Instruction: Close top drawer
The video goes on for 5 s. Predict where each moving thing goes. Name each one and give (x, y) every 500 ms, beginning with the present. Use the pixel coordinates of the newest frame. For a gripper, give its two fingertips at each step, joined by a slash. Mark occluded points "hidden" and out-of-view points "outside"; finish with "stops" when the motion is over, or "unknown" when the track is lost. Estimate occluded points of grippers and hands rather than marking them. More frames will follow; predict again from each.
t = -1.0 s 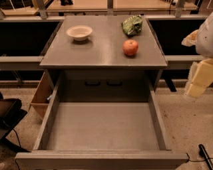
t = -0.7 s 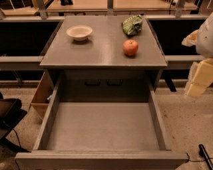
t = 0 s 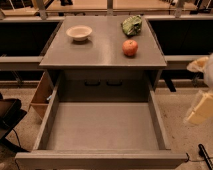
grey top drawer: (103, 121) (103, 121) (103, 121) (103, 121) (103, 121) (103, 120) (103, 117) (104, 112) (103, 108) (103, 102) (103, 98)
robot gripper with yellow fingers: (188, 68)/(186, 123) (184, 114)/(179, 140) (174, 150)/(174, 159) (167, 169)/(170, 169) outside outside (146, 168)/(146, 169) (142, 159)/(141, 164) (136, 148)/(135, 155) (134, 142)/(133, 146) (131, 137)/(131, 139)

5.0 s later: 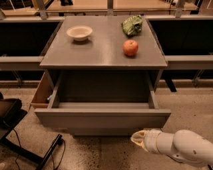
grey top drawer: (103, 98) (103, 95) (103, 92) (103, 90) (103, 88) (103, 88) (103, 87) (103, 87) (103, 84) stops
robot gripper with yellow fingers: (131, 137)/(131, 139) (130, 129)/(130, 131) (129, 121)/(129, 123) (127, 114)/(127, 116) (126, 110)/(126, 111) (125, 106)/(125, 108) (125, 106)/(125, 107) (126, 103)/(124, 112) (130, 95)/(124, 121) (132, 94)/(125, 121) (128, 103)/(125, 113)

